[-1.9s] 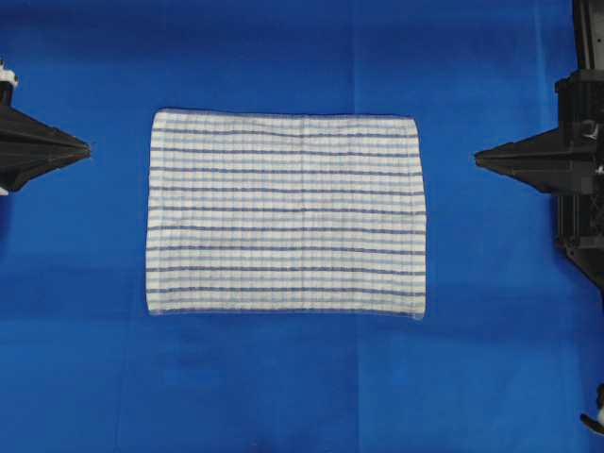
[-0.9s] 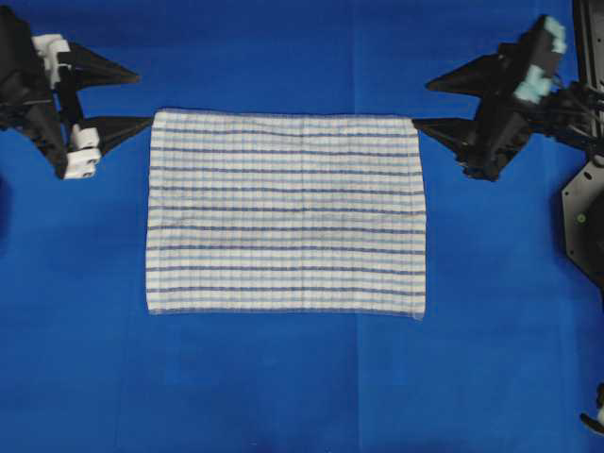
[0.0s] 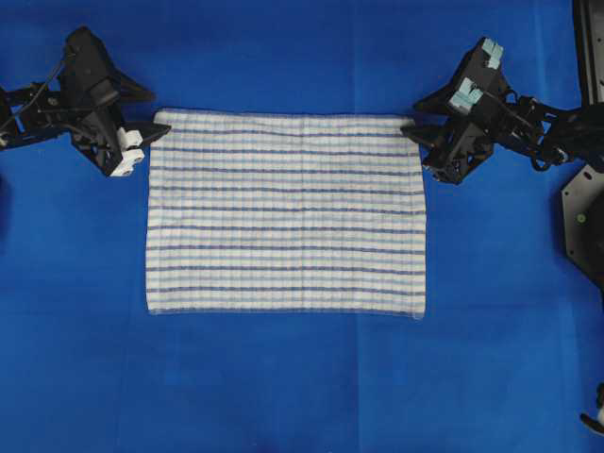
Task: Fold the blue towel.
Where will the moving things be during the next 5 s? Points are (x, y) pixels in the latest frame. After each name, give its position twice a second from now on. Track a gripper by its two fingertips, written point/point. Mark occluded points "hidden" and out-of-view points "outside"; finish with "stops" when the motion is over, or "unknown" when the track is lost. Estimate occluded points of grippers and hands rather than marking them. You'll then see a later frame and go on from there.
blue and white striped towel: (286, 213) (286, 212) (286, 210) (286, 215) (287, 238) (286, 257) stops
robot's left gripper: (151, 97)/(169, 131) (164, 113)/(166, 118) (168, 113)/(171, 119) (173, 128)/(175, 134) (159, 180)/(159, 187) (145, 243)/(143, 250) (150, 250)/(149, 257) (157, 226)/(147, 284) (166, 201)/(164, 254) (178, 189)/(181, 238) (183, 215)/(183, 220)
robot's right gripper: (403, 133)/(421, 108) (407, 129)/(410, 124) (405, 120)/(409, 115) (409, 134)/(411, 129) (424, 176)/(426, 170) (429, 224)/(431, 218) (421, 240)/(422, 234) (415, 268)/(422, 217) (411, 252)/(421, 202) (393, 231)/(408, 185) (394, 218)/(396, 210)

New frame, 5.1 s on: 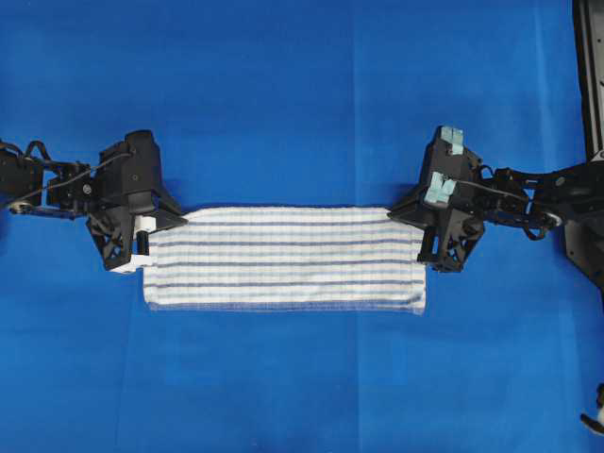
blue and white striped towel: (284, 259) (284, 260) (291, 241) (301, 221) (330, 206) (377, 207) (374, 211) (349, 214) (331, 214) (325, 213) (317, 204)
robot's left gripper: (183, 217)/(183, 222) (179, 219)/(179, 224) (178, 224)/(178, 230) (241, 266)/(241, 272) (330, 287)/(330, 293) (392, 311)/(392, 318) (393, 314)/(393, 320) (343, 313)/(344, 319) (313, 312)/(313, 318) (311, 311)/(312, 317) (300, 298)/(308, 345)
robot's right gripper: (395, 216)/(396, 213) (396, 216)/(397, 214) (402, 216)/(402, 214) (367, 149)/(368, 146) (368, 96)/(369, 94) (393, 76)/(394, 73) (370, 78)/(371, 75) (335, 78)/(336, 75) (306, 79)/(307, 76) (299, 83)/(300, 80) (288, 109)/(304, 55)

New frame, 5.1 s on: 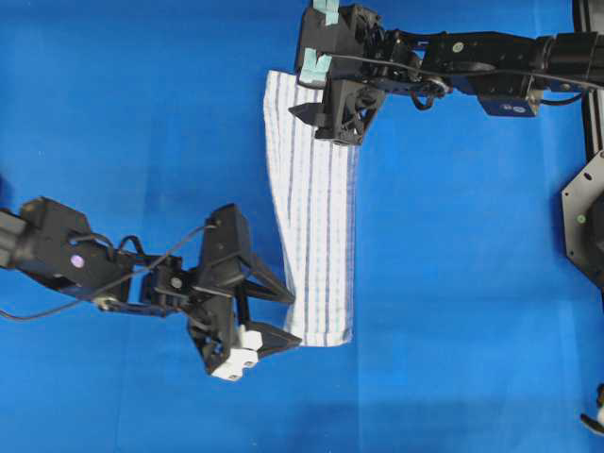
blue and white striped towel: (315, 201) (303, 209) (303, 210) (303, 210) (303, 210) (303, 210) (303, 209) (304, 207) (304, 207) (305, 193) (305, 206)
robot's left gripper: (292, 298)/(300, 346) (247, 290)/(247, 343) (223, 231)/(220, 288) (220, 174)/(221, 231) (238, 103)/(252, 154) (243, 53)/(266, 95) (254, 49)/(278, 86) (269, 76)/(275, 86) (272, 79)/(275, 84) (275, 57)/(278, 62) (279, 98)/(281, 104)
robot's right gripper: (288, 110)/(303, 57) (309, 99)/(326, 41) (373, 121)/(391, 61) (403, 153)/(418, 94) (385, 118)/(408, 66) (348, 105)/(375, 64) (345, 106)/(375, 73) (357, 97)/(362, 91) (355, 95)/(358, 92) (356, 80)/(359, 76) (353, 109)/(356, 105)

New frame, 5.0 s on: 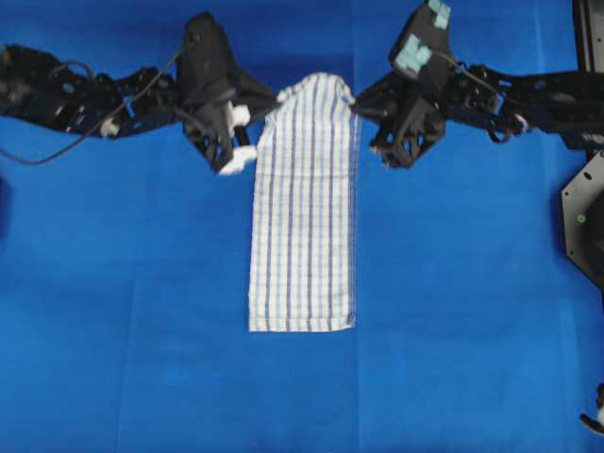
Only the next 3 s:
blue and white striped towel: (305, 206) (303, 248) (303, 255) (302, 261) stops
robot's left gripper: (279, 98)/(281, 104) (265, 206)/(265, 213) (260, 287)/(260, 294) (264, 300)/(263, 307) (266, 278)/(261, 330) (242, 258)/(231, 323) (177, 226)/(160, 294)
robot's right gripper: (353, 109)/(356, 105) (357, 202)/(358, 197) (352, 259)/(353, 254) (348, 282)/(349, 277) (346, 309)/(351, 267) (365, 296)/(363, 235) (443, 257)/(433, 188)

